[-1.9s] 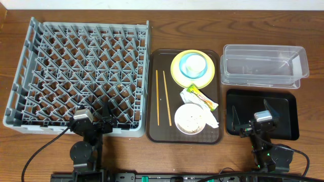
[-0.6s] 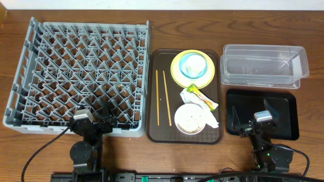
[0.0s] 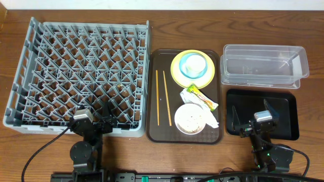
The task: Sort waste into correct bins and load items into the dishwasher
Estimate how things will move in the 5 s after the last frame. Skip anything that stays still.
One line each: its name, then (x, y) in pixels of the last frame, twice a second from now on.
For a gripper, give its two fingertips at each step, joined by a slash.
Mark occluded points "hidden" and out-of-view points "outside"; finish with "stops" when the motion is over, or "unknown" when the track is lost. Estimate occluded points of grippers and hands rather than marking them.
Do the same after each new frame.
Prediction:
robot's left gripper: (86, 104)/(109, 101) (86, 104)/(109, 101) (89, 100)/(112, 100) (88, 82)/(113, 79) (113, 78)/(126, 73) (142, 94)/(150, 94) (168, 100)/(177, 102) (167, 96)/(176, 97) (160, 93)/(167, 94) (157, 93)/(162, 93) (157, 95)/(161, 95)

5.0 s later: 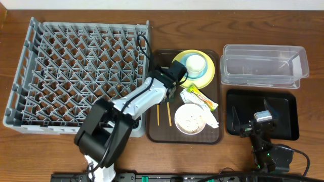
wooden chopstick: (157, 98) (157, 98) (151, 95) (143, 91) (135, 88) (139, 92) stops
wooden chopstick: (167, 98) (167, 98) (167, 98) (167, 98) (167, 98) (167, 98) (167, 98) (167, 98) (167, 98) (163, 94) (146, 79)
robot's left gripper: (157, 95)/(161, 95) (157, 97)/(161, 97) (159, 93)/(160, 93) (131, 76)/(133, 76) (137, 83)/(138, 83) (135, 81)/(140, 81) (152, 83)/(157, 83) (165, 95)/(170, 95) (166, 98)/(171, 98) (168, 97)/(169, 97) (141, 76)/(142, 76)

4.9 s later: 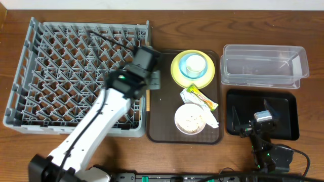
wooden chopstick: (148, 77) (137, 87) (138, 92) stops
white bowl: (190, 119) (190, 119) (190, 119) (190, 119) (190, 119) (190, 119) (186, 120) (182, 122) (178, 124) (175, 126) (174, 126)
rice and food scraps: (191, 121) (191, 121) (191, 121) (191, 121) (191, 121) (191, 121) (187, 122) (183, 124) (179, 126) (176, 128) (175, 128)
robot's left gripper: (148, 76)/(150, 76) (139, 83)/(140, 83) (137, 84)/(141, 84) (132, 80)/(141, 81) (125, 80)/(148, 79) stops
robot's right gripper: (234, 106)/(262, 101) (234, 106)/(262, 101) (234, 106)/(262, 101) (234, 106)/(262, 101) (230, 107)/(258, 99) (235, 85)/(262, 81) (212, 95)/(212, 95) (202, 116)/(202, 116) (192, 119)/(201, 114) (195, 110)/(207, 102) (196, 108)/(208, 98)

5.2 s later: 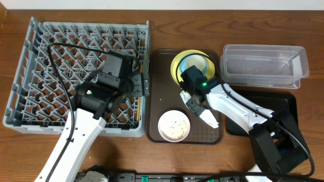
white napkin: (200, 108) (200, 108) (200, 108) (200, 108) (200, 109) (196, 113) (209, 85) (246, 67) (263, 68) (258, 67) hidden
green-yellow snack wrapper: hidden (201, 98) hidden hidden (202, 99) (199, 104) hidden (279, 74) (275, 74) (266, 75) hidden
robot's left gripper: (125, 80)/(149, 80) (125, 80)/(149, 80) (125, 80)/(149, 80) (125, 80)/(149, 80) (125, 80)/(149, 80) (125, 80)/(149, 80) (125, 80)/(149, 80) (125, 80)/(149, 80) (125, 80)/(149, 80) (127, 74)/(151, 73) (100, 64)/(124, 59)
robot's right gripper: (196, 108)/(208, 97) (194, 104)/(211, 90) (193, 108)/(207, 95) (192, 110)/(205, 100) (193, 107)/(206, 98) (194, 114)/(198, 110) (198, 83)/(198, 83) (271, 63)/(271, 63) (271, 63)/(274, 69) (260, 56)/(277, 69) (195, 81)/(205, 75)

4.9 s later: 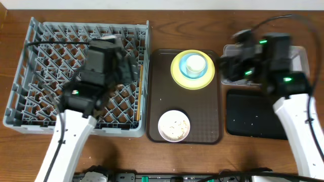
white bowl: (174, 126) (174, 126) (176, 123) (183, 113) (190, 104) (191, 102) (191, 102) (193, 102) (197, 106) hidden (246, 91)
rice and food scraps: (175, 128) hidden hidden (185, 114) (190, 108) hidden hidden hidden hidden hidden (248, 95)
robot's left gripper: (112, 65)/(136, 61) (81, 74)/(104, 65) stops
robot's right gripper: (213, 64)/(224, 62) (163, 131)/(169, 122) (161, 147)/(164, 140) (174, 132)/(176, 128) (186, 122)/(189, 119) (182, 118)/(188, 111) (180, 117)/(185, 112) (185, 115)/(186, 115) (186, 115)/(186, 115) (201, 94)/(201, 94) (236, 86)/(236, 86)

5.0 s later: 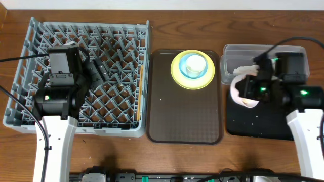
white bowl: (246, 91) (259, 97) (271, 104) (278, 105) (281, 103) (281, 103) (281, 102) (279, 100) (266, 92) (236, 90) (200, 105)
rice and food scraps: (248, 95) (257, 107) (266, 119) (271, 124) stops
robot's right gripper: (236, 86)/(236, 86) (258, 87)/(258, 87) (275, 100)/(275, 100) (286, 102)/(286, 102) (288, 100)/(288, 100) (289, 99)/(289, 99) (290, 99)/(290, 99) (288, 97)/(288, 97) (278, 88)/(278, 88) (231, 80)/(231, 80) (186, 108)/(186, 108)

